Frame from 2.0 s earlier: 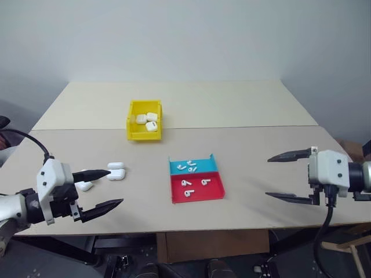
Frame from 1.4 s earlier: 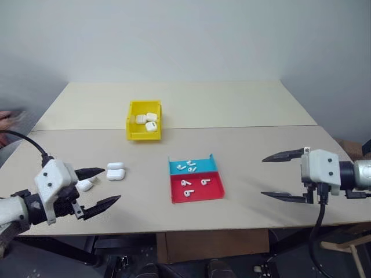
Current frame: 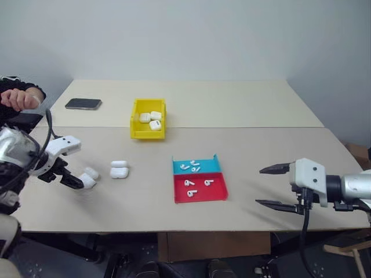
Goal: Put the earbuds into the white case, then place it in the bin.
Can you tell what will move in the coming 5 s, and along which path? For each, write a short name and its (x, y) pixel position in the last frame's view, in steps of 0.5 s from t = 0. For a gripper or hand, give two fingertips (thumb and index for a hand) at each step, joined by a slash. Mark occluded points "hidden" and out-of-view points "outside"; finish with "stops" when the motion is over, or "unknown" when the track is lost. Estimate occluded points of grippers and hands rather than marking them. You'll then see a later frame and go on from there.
white earbud case: (89, 178) (89, 178) (89, 178) (95, 168) (116, 157) (133, 174) (133, 200) (136, 203) (134, 200) stops
black smartphone: (83, 104) (83, 104) (85, 103) (70, 96) hidden hidden hidden hidden hidden hidden hidden
left gripper: (79, 182)/(84, 186) (87, 173)/(96, 186) (86, 174)/(94, 187) (91, 164)/(101, 177) (110, 153)/(125, 167) (127, 167)/(144, 185) (129, 190)/(144, 211) (132, 192)/(146, 213) (130, 190)/(144, 210) stops
right gripper: (259, 171)/(255, 200) (261, 172)/(256, 200) (263, 173)/(257, 200) (264, 168)/(258, 196) (252, 164)/(250, 192) (221, 169)/(223, 192) (202, 177)/(201, 192) (189, 182)/(190, 195) (185, 186)/(187, 198) (185, 189)/(187, 197) (186, 190)/(187, 196)
human hand: (36, 105)/(34, 108) (26, 111)/(35, 115) (71, 108)/(88, 97) (57, 101)/(75, 89) outside outside outside outside outside outside outside

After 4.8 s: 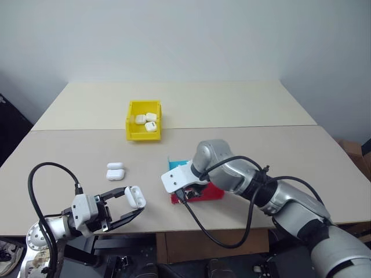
white earbud case: (135, 198) (135, 199) (135, 198) (136, 192) (155, 175) (175, 166) (180, 169) (180, 170) (181, 172) (171, 181) (154, 195)
white earbud: (188, 193) (188, 193) hidden hidden (192, 112) (187, 131) (181, 151) (179, 157) (182, 163) (173, 175) (157, 189)
left gripper: (130, 188)/(145, 208) (130, 189)/(144, 208) (130, 189)/(145, 208) (131, 183)/(146, 202) (149, 167)/(167, 186) (169, 158)/(186, 180) (174, 160)/(190, 184) (174, 162)/(190, 186) (175, 163)/(191, 187) (166, 171)/(181, 196) (150, 184)/(163, 210)
right gripper: (185, 190)/(187, 196) (186, 190)/(187, 196) (186, 191)/(187, 195) (187, 181)/(188, 186) (190, 134)/(188, 142) (185, 125)/(182, 135) (179, 144)/(177, 156) (178, 151)/(175, 163) (180, 154)/(178, 169) (188, 153)/(186, 168) (197, 149)/(197, 162)

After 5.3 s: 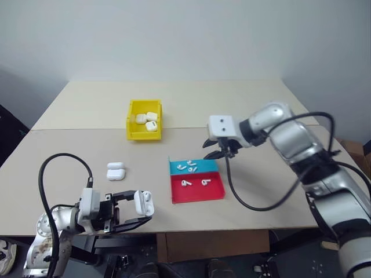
white earbud case: (144, 204) (146, 206) (148, 206) (149, 205) (150, 206) (150, 207) (150, 206) (150, 200) (159, 182) (176, 160) (183, 158)
white earbud: (147, 197) (149, 199) (150, 199) (150, 198) (151, 199) (151, 200) (152, 199) (152, 193) (161, 175) (178, 153) (186, 151)
white earbud: (191, 163) (191, 163) (190, 163) (190, 163) (190, 163) (190, 163) (190, 163) hidden hidden (205, 120) (196, 146)
left gripper: (140, 192)/(152, 218) (142, 195)/(155, 219) (143, 197)/(157, 219) (143, 195)/(158, 217) (144, 195)/(159, 218) (144, 197)/(159, 219) (145, 196)/(159, 217) (145, 190)/(160, 211) (153, 173)/(169, 194) (169, 152)/(186, 174) (177, 151)/(193, 172)
right gripper: (202, 147)/(203, 159) (195, 153)/(196, 162) (188, 158)/(189, 165) (187, 159)/(189, 167) (187, 161)/(189, 167) (187, 161)/(189, 166) (187, 161)/(189, 166) (189, 153)/(190, 158) (198, 128)/(197, 135) (206, 116)/(201, 126) (195, 141)/(191, 152)

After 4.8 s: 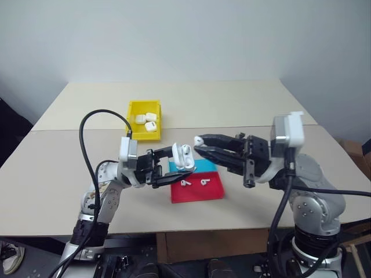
white earbud case: (183, 158) (183, 159) (183, 160) (184, 160) (185, 148) (188, 146) (191, 145) (189, 145) (176, 111) (154, 106) (145, 116)
white earbud: (186, 151) (186, 152) (186, 154) (185, 154) (185, 142) hidden hidden hidden hidden hidden hidden
white earbud: (198, 141) (192, 153) (187, 163) (189, 166) (190, 152) hidden hidden hidden hidden hidden hidden
left gripper: (177, 150)/(194, 171) (177, 151)/(193, 174) (177, 153)/(192, 176) (177, 153)/(193, 175) (179, 142)/(194, 160) (182, 140)/(195, 160) (185, 139)/(196, 159) (184, 139)/(196, 157) (170, 106)/(184, 121) (149, 103)/(160, 114) (143, 114)/(155, 123)
right gripper: (198, 137)/(194, 148) (192, 148)/(188, 159) (187, 158)/(184, 169) (187, 157)/(182, 182) (194, 159)/(191, 174) (190, 156)/(188, 165) (186, 153)/(185, 157) (189, 150)/(189, 152) (200, 144)/(200, 146) (203, 143)/(203, 145) (212, 151)/(212, 153)

